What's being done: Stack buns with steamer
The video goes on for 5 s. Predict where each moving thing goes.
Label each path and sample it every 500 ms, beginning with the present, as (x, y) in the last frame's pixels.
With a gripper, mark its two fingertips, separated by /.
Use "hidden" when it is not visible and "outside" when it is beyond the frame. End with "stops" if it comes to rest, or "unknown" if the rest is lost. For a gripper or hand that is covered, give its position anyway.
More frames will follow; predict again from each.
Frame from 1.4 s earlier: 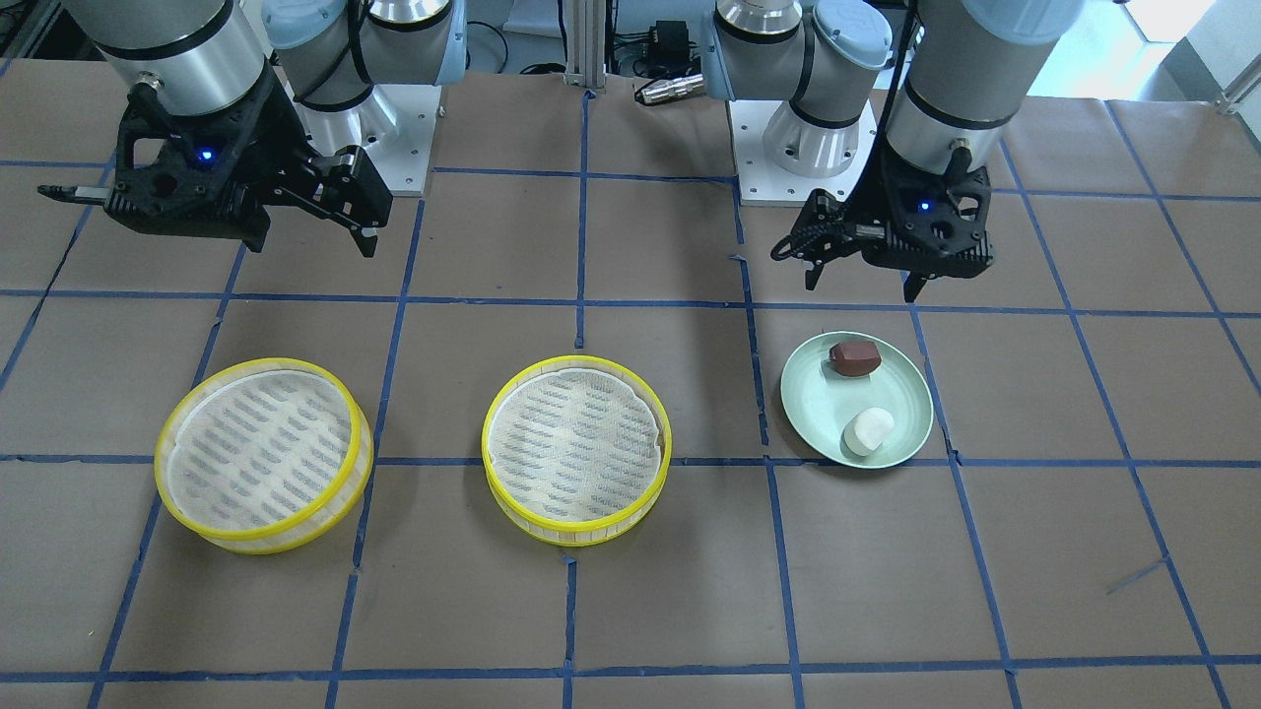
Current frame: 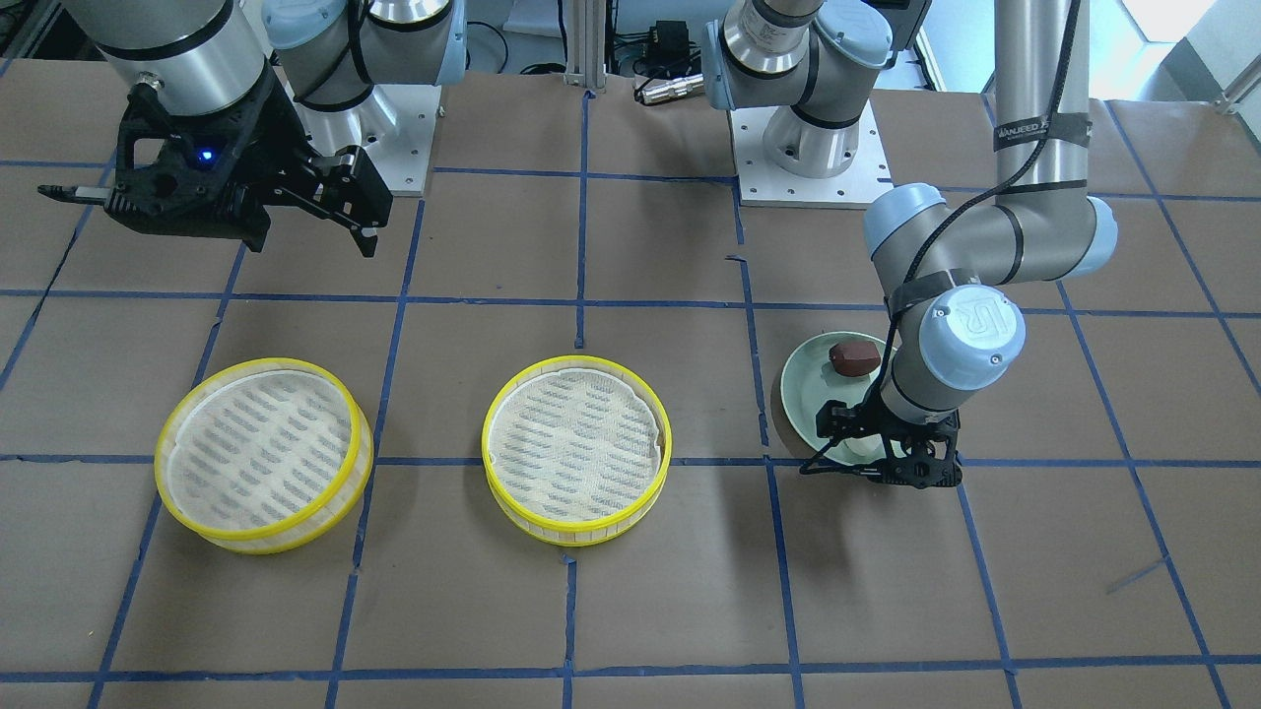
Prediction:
white bun: hidden hidden hidden hidden (661, 436) (594, 439) (579, 455) (566, 471) (556, 484) stops
robot's left gripper: (900, 443)/(832, 440) (886, 433)/(840, 430) (884, 439)/(877, 439) (827, 445)/(822, 445) (660, 425)/(655, 425) (602, 428)/(591, 428) (631, 434)/(561, 434) (649, 437)/(571, 434) (758, 447)/(679, 437) (872, 411)/(804, 397) (889, 388)/(828, 375)
robot's right gripper: (367, 248)/(266, 243) (367, 248)/(266, 243) (367, 248)/(266, 243) (367, 248)/(266, 243) (367, 248)/(266, 244) (335, 270)/(235, 266) (254, 359)/(167, 356) (206, 409)/(127, 412) (203, 432)/(146, 435) (193, 439)/(167, 440) (170, 443)/(162, 443)

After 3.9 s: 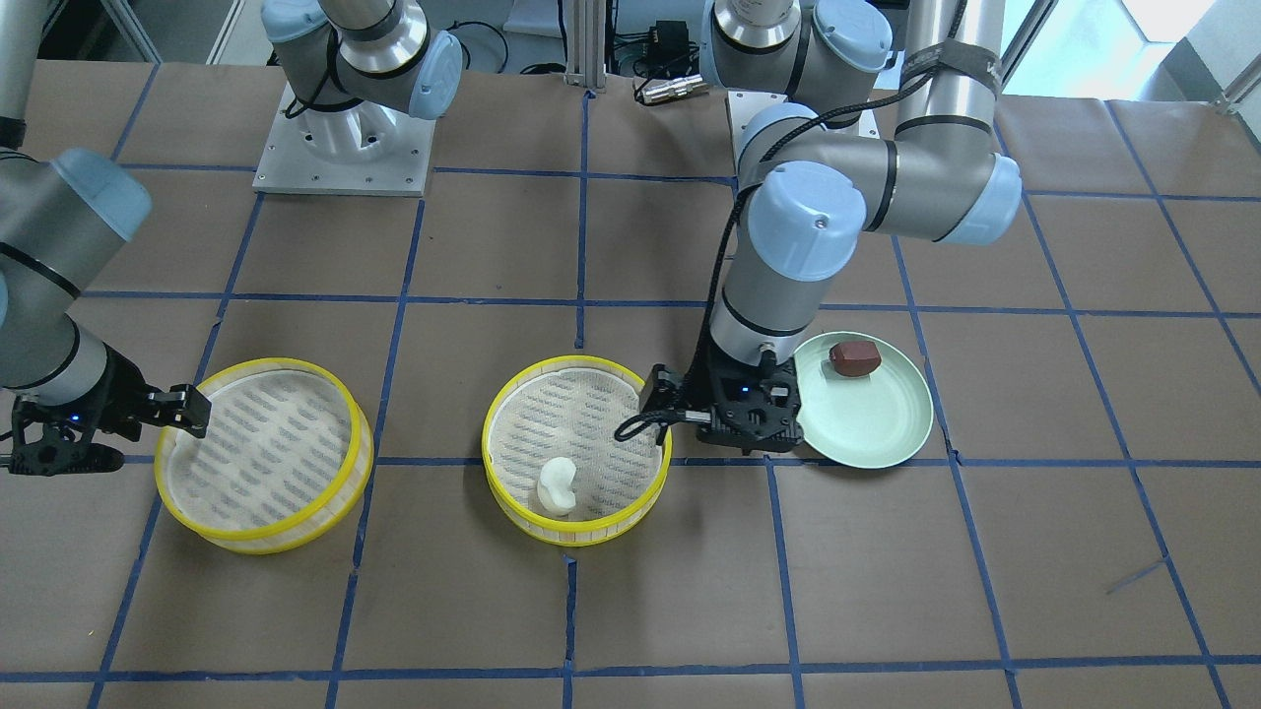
yellow-rimmed steamer tray: (264, 453) (264, 450) (264, 447) (323, 444) (445, 442) (542, 439) (560, 432) (573, 426) stops
robot's left gripper: (735, 448)/(657, 439) (860, 417)/(790, 403) (891, 391)/(829, 377) (881, 376)/(823, 367) (873, 371)/(851, 368) (877, 383)/(869, 382) (899, 393)/(892, 392) (918, 381)/(911, 380) (919, 381)/(911, 380) (919, 381)/(911, 380) (867, 379)/(859, 378)
robot's right gripper: (203, 429)/(139, 432) (198, 438)/(163, 440) (172, 442)/(165, 443) (217, 441)/(209, 441) (358, 433)/(351, 433) (449, 426)/(441, 426) (471, 421)/(464, 420) (479, 415)/(472, 414) (481, 412)/(473, 412) (495, 411)/(461, 411) (480, 385)/(395, 382)

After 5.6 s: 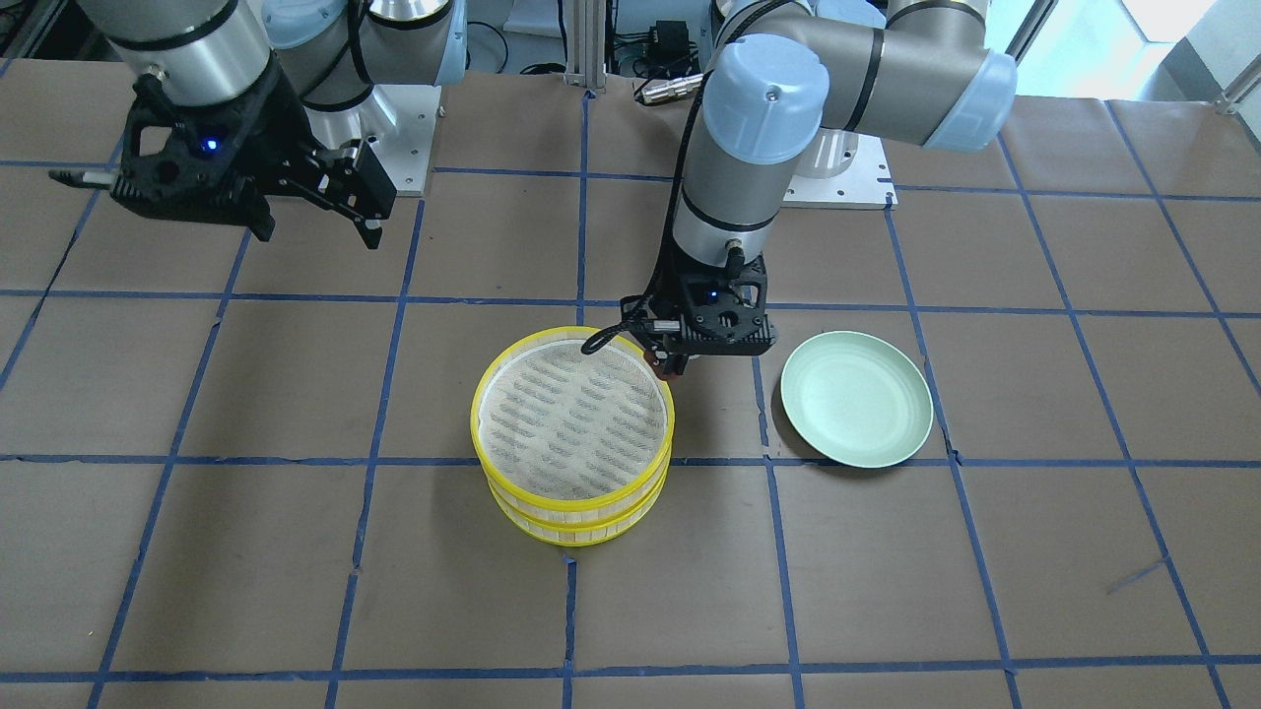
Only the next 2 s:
brown bun: (668, 360) (648, 378) (629, 396) (619, 403) (619, 397)
robot's left gripper: (677, 369)/(669, 369) (638, 398)/(630, 397) (641, 400)/(622, 400) (675, 392)/(593, 389) (749, 387)/(662, 374)
robot's right gripper: (372, 245)/(275, 238) (358, 213)/(258, 205) stops

